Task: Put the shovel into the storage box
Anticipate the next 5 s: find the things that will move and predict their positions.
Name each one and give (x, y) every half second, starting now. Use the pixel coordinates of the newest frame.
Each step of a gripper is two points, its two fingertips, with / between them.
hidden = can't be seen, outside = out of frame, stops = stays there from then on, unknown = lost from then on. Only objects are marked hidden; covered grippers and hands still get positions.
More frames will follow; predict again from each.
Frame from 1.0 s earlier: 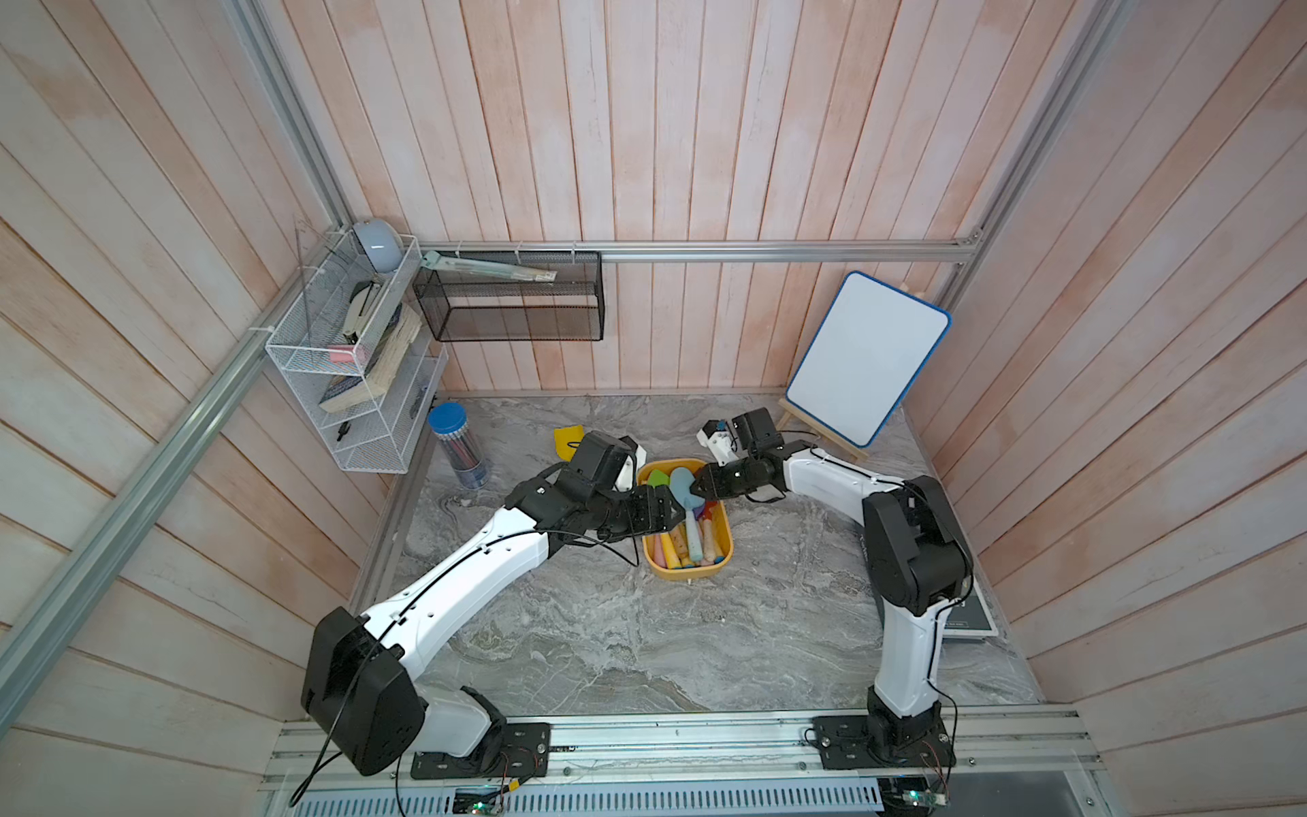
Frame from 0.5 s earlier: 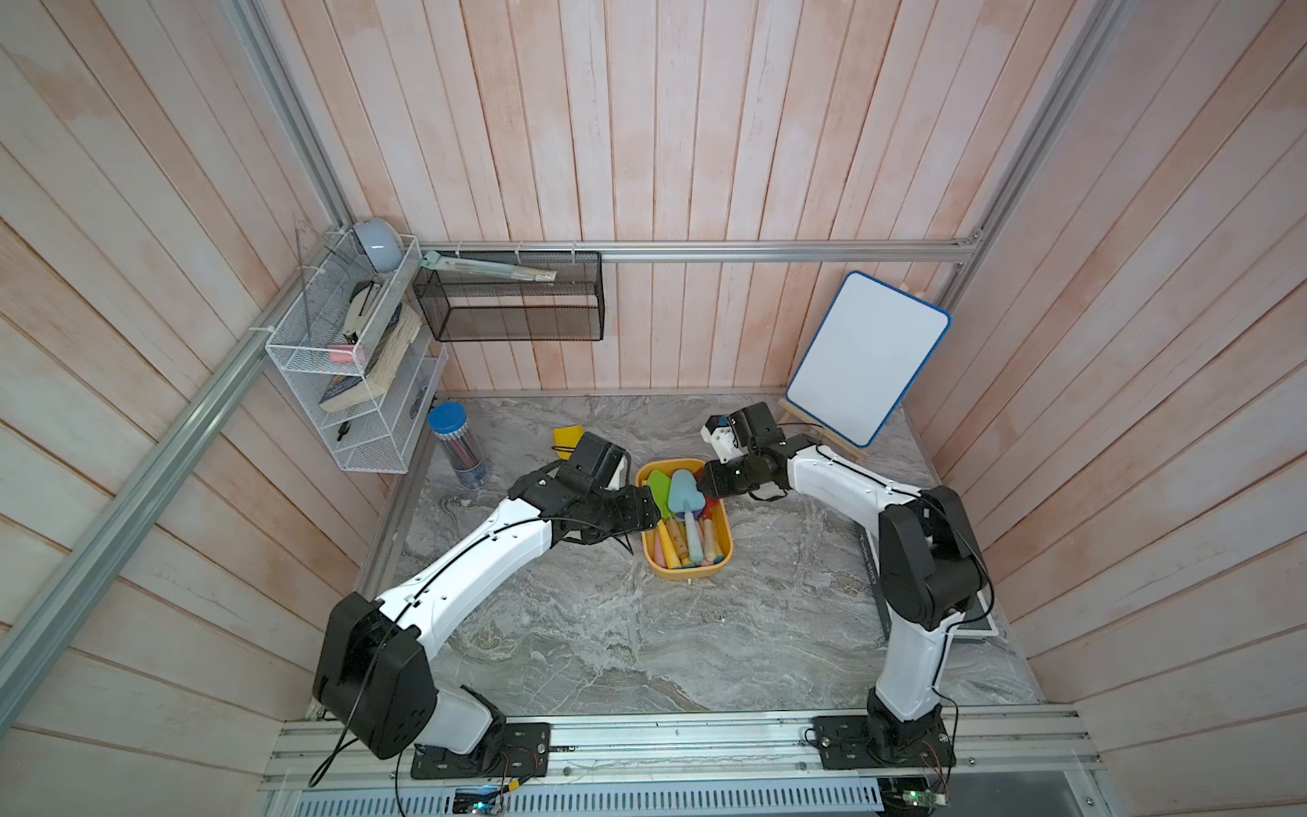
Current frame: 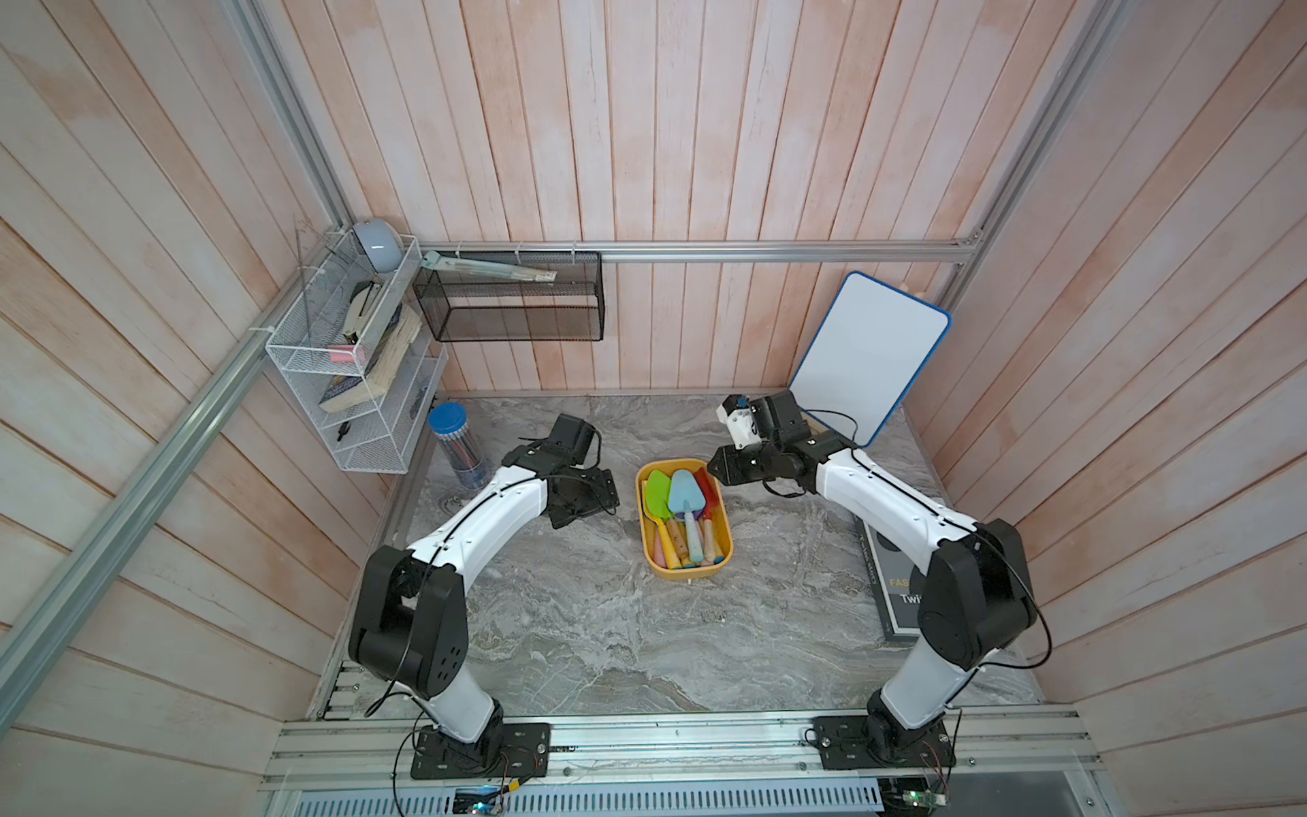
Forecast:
yellow shovel with wooden handle: hidden hidden hidden (573, 456) (581, 449) (602, 452) (632, 476) (645, 487) (647, 489) (649, 492) (654, 497)
robot's left gripper: (577, 514)/(615, 500) (556, 484)/(590, 470) (563, 486)/(588, 477) (571, 485)/(581, 482) (571, 489)/(581, 486) (598, 491)/(610, 488) (632, 523)/(644, 520) (637, 526)/(649, 524) (639, 527)/(651, 525) (638, 528)/(655, 525) (632, 519)/(670, 512)
robot's right gripper: (708, 469)/(717, 467) (713, 482)/(723, 481) (713, 480)/(722, 480) (713, 479)/(722, 479) (712, 478)/(722, 478) (689, 466)/(698, 465) (666, 460)/(676, 462) (659, 468)/(669, 469) stops

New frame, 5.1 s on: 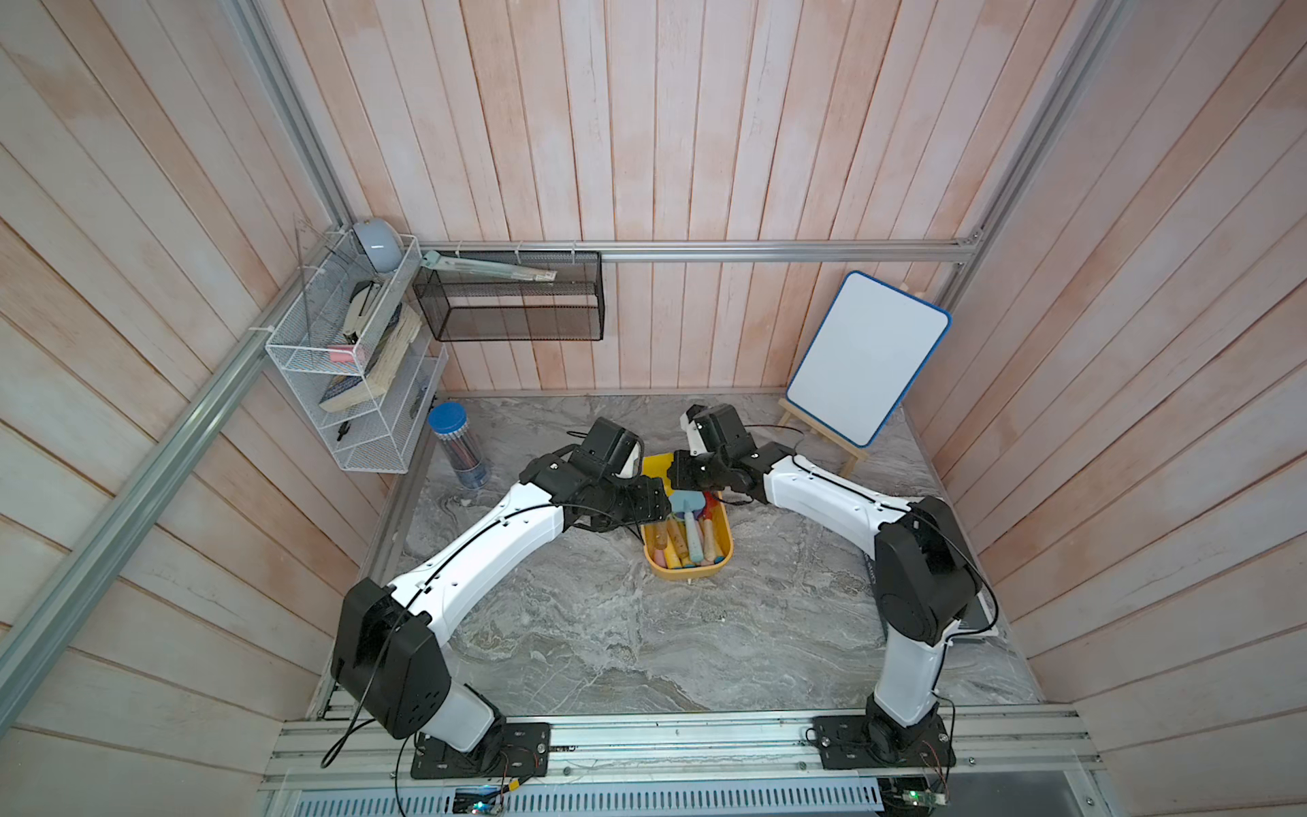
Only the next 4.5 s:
robot's left gripper: (633, 516)/(670, 509) (636, 516)/(673, 509) (639, 512)/(677, 506) (640, 510)/(677, 505) (640, 511)/(678, 505) (640, 509)/(678, 504) (631, 506)/(670, 501) (487, 475)/(525, 448) (465, 518)/(513, 503) (471, 502)/(520, 495)
robot's right gripper: (668, 473)/(670, 474) (676, 482)/(677, 482) (672, 487)/(674, 487) (670, 489)/(672, 489) (670, 492)/(675, 492) (671, 494)/(683, 494) (683, 478)/(701, 478) (803, 481)/(825, 484) (837, 527)/(867, 529) (836, 510)/(864, 510)

